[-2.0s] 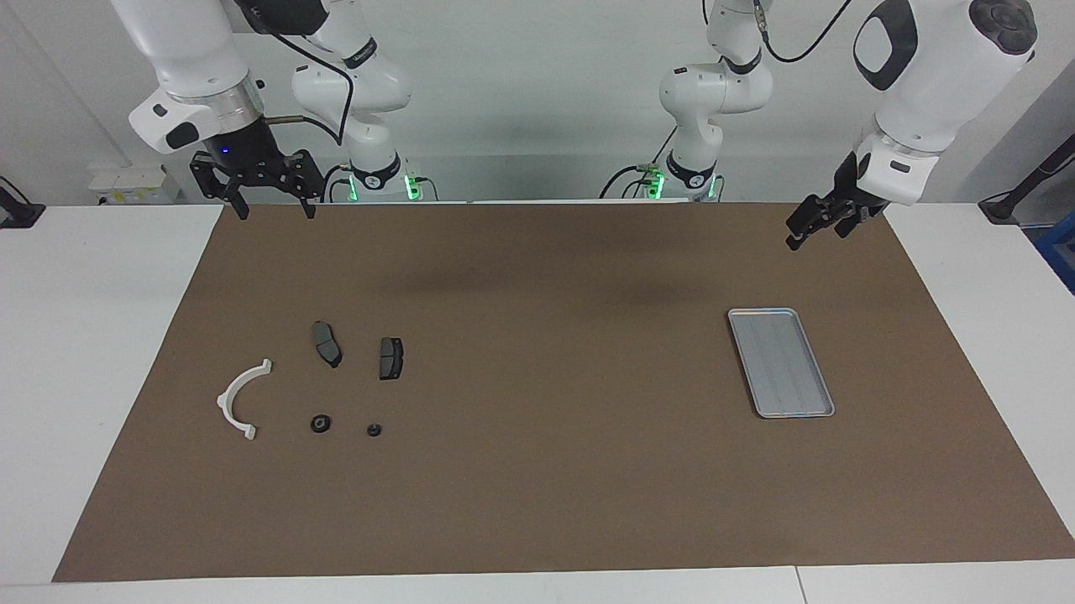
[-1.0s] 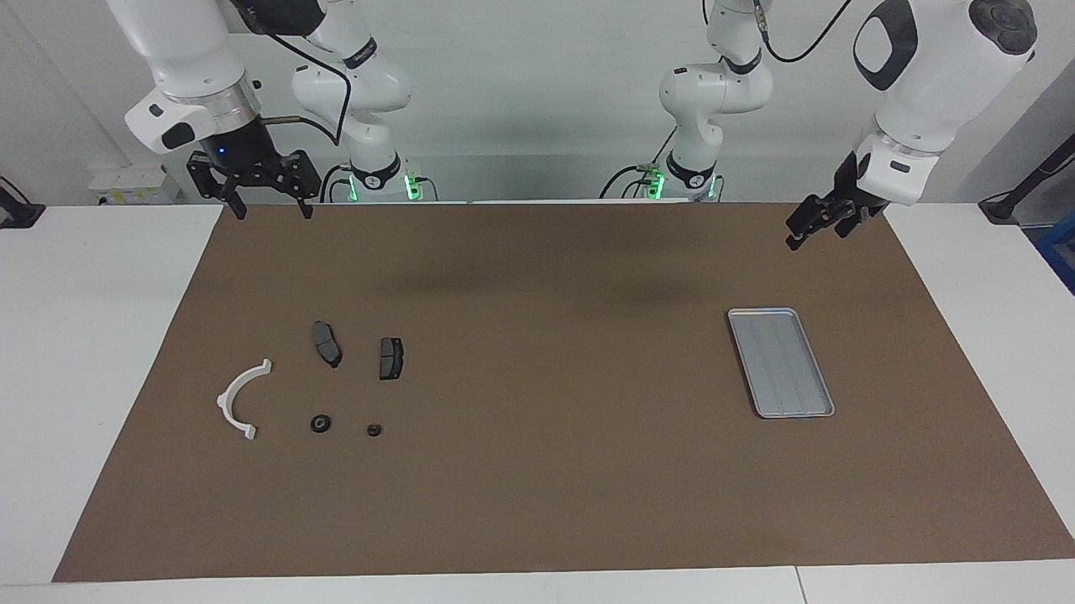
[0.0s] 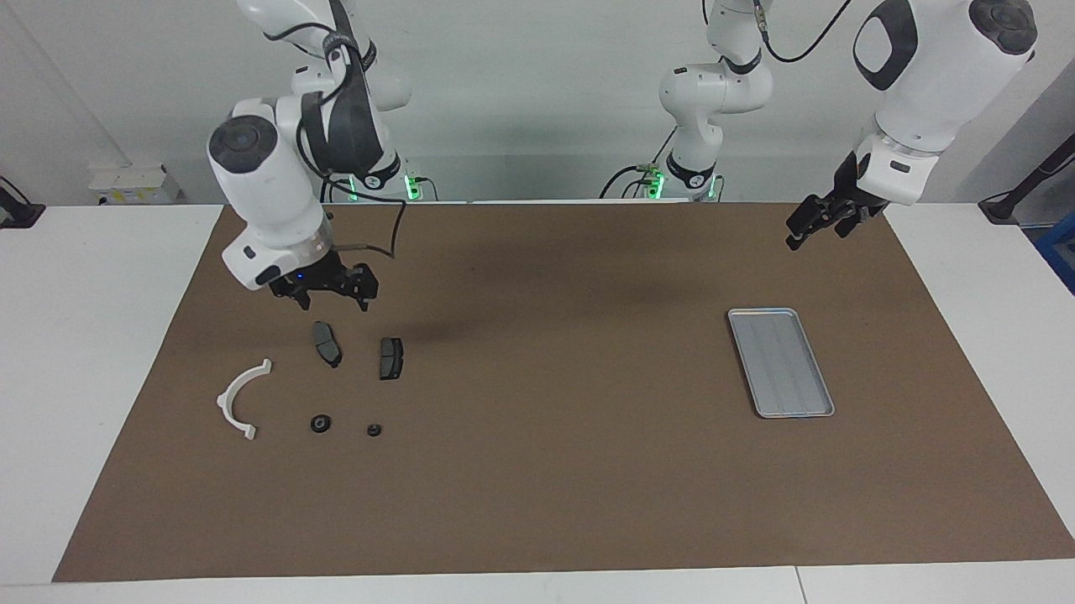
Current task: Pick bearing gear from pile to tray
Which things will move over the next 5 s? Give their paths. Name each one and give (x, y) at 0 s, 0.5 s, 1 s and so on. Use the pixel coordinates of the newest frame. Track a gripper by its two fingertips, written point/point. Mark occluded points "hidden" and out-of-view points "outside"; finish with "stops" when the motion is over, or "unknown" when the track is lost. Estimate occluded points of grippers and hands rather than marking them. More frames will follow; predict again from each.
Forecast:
small black bearing gear: (375, 430) (375, 430) (375, 430) (375, 430) (375, 430) (375, 430) (375, 430) (375, 430) (376, 402) (396, 344) (532, 302)
robot's right gripper: (314, 314)/(367, 316) (345, 377)/(393, 383) (350, 415)/(397, 420) (340, 421)/(388, 427) (344, 425)/(383, 431) (349, 431)/(379, 437) (355, 431)/(379, 437) (362, 433)/(374, 435) (356, 415)/(368, 418) (377, 336)/(391, 338) (519, 298)/(531, 304)

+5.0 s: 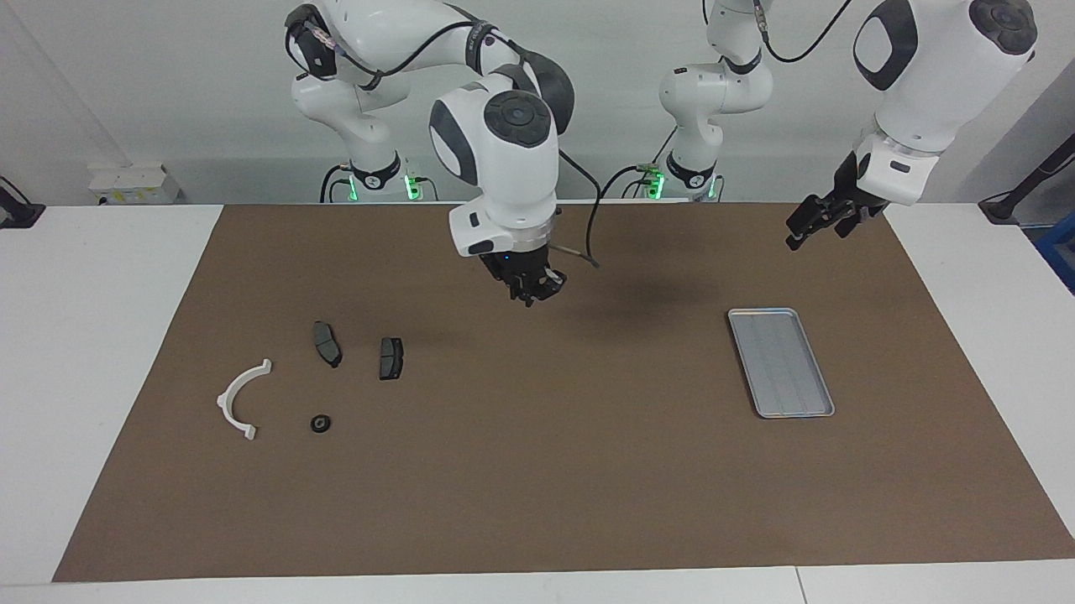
small black bearing gear: (529, 300) (589, 328) (588, 348) stops
robot's left gripper: (795, 245)/(841, 232) (795, 245)/(841, 232) (795, 245)/(841, 232) (795, 245)/(841, 232) (795, 245)/(841, 232) (795, 245)/(841, 232) (795, 245)/(841, 232) (795, 245)/(841, 232) (795, 245)/(840, 232) (774, 241)/(822, 230) (669, 269)/(712, 255)
robot's right gripper: (515, 298)/(527, 304) (581, 328)/(591, 335) (582, 355)/(590, 361) (559, 345)/(582, 364) (468, 342)/(513, 367) (332, 368)/(389, 376) (281, 404)/(334, 403) (286, 406)/(337, 406) (294, 421)/(343, 420) stops

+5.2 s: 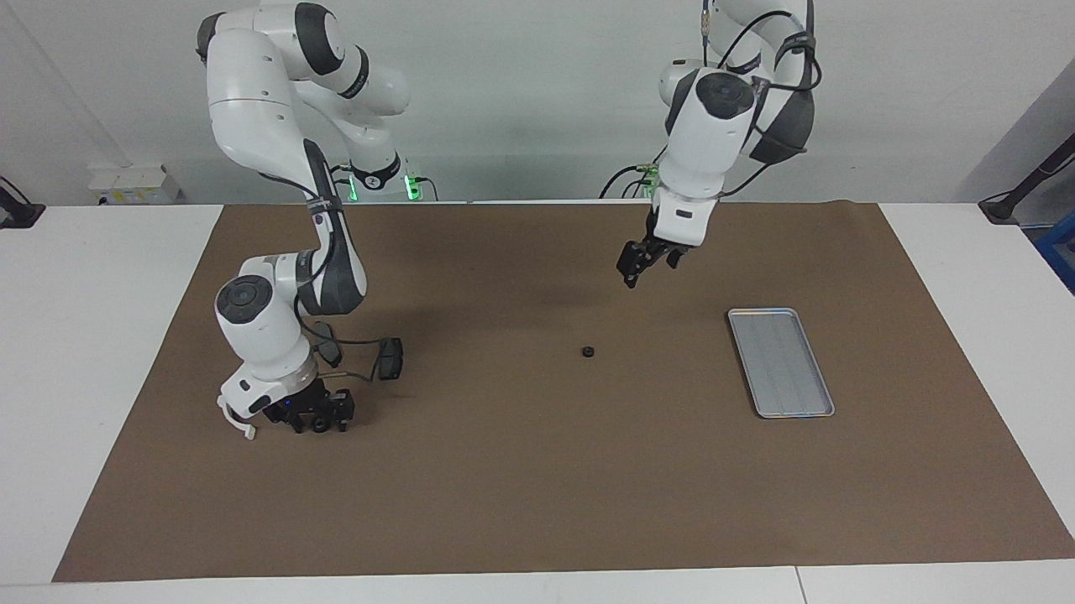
small black bearing gear: (588, 351) (588, 351) (588, 351) (588, 351) (588, 351) (636, 342) (743, 332) (768, 332) stops
larger black bearing gear: (321, 423) (321, 423) (321, 423) (319, 412) (310, 391) (309, 388) (406, 361) (514, 316) (597, 286) (597, 320) (586, 329)
robot's left gripper: (627, 292)/(664, 272) (562, 345)/(597, 321) (571, 362)/(599, 343) (575, 362)/(599, 346) (587, 355)/(595, 349) (687, 339)/(697, 334) (770, 332)/(781, 330) (771, 329)/(782, 328) (771, 335)/(782, 334) stops
robot's right gripper: (300, 428)/(339, 427) (309, 430)/(327, 430) (309, 429)/(327, 428) (309, 418)/(327, 418) (299, 393)/(318, 393) (300, 390)/(319, 390) (439, 342)/(455, 349) (548, 271)/(564, 281) (585, 283)/(599, 292) (584, 323)/(596, 333) (577, 330)/(589, 339)

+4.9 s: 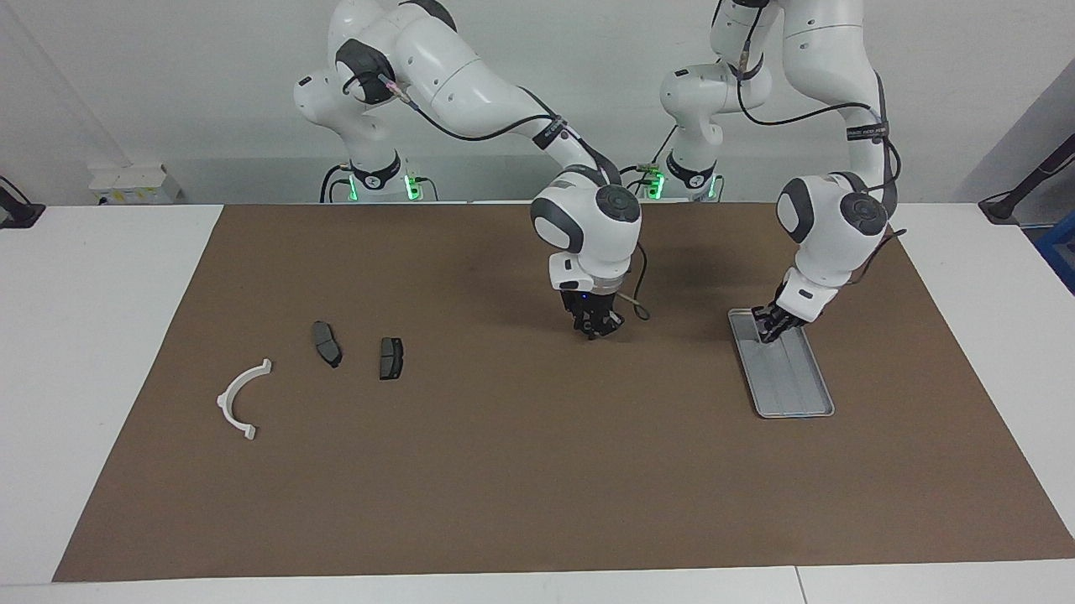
larger black bearing gear: (586, 329) (584, 329) (584, 329) (584, 329) (584, 329) (584, 329) (584, 329) (680, 352) (766, 367) (781, 375) (783, 379)
robot's left gripper: (766, 337)/(776, 336) (756, 339)/(787, 335) (703, 340)/(742, 329) (600, 331)/(636, 312) (569, 346)/(602, 325) (573, 347)/(599, 329) (577, 342)/(589, 334) (672, 364)/(685, 357) (773, 376)/(788, 370) (783, 386)/(798, 381) (777, 387)/(792, 383)
robot's right gripper: (577, 329)/(590, 338) (566, 327)/(589, 345) (532, 310)/(568, 339) (382, 272)/(439, 286) (285, 287)/(347, 292) (279, 288)/(342, 291) (259, 251)/(322, 254) (251, 237)/(312, 239) (227, 240)/(287, 241) (234, 224)/(293, 226) (234, 229)/(294, 230)

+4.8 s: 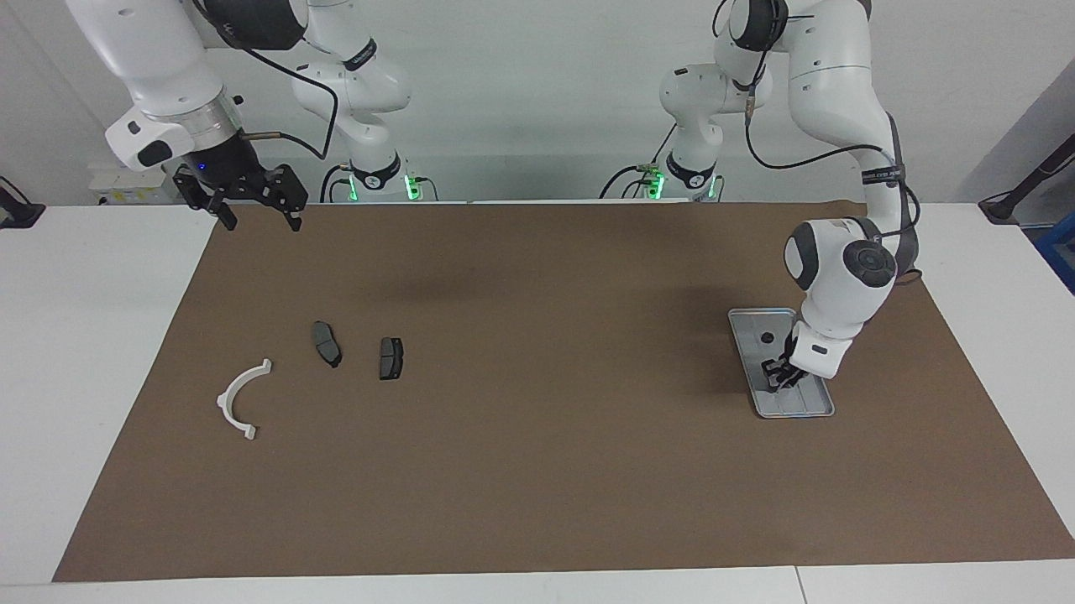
robot's left gripper: (779, 387)/(794, 382) (778, 387)/(793, 383) (782, 387)/(798, 382) (782, 368)/(824, 355) (795, 283)/(841, 269) (792, 265)/(838, 253) (800, 257)/(849, 245) stops

